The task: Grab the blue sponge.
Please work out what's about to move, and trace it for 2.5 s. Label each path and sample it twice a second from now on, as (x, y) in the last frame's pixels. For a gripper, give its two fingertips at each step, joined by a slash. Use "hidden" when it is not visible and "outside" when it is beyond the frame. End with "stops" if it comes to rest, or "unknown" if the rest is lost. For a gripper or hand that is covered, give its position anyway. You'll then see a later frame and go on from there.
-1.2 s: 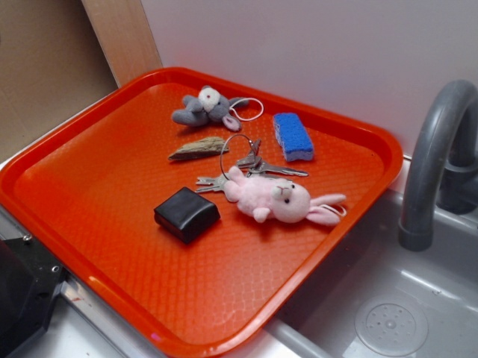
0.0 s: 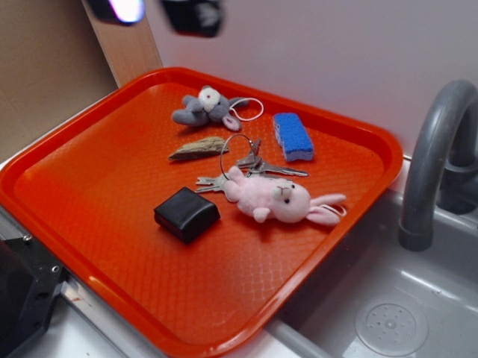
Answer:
blue sponge: (294, 137) (294, 137) (294, 137) (293, 137) (293, 134) (286, 122)
robot's right gripper: (151, 22)/(211, 28) (242, 59)/(306, 61) (272, 104)/(330, 104) (283, 129)/(337, 133) (280, 131)/(318, 134) (281, 99)/(318, 110)

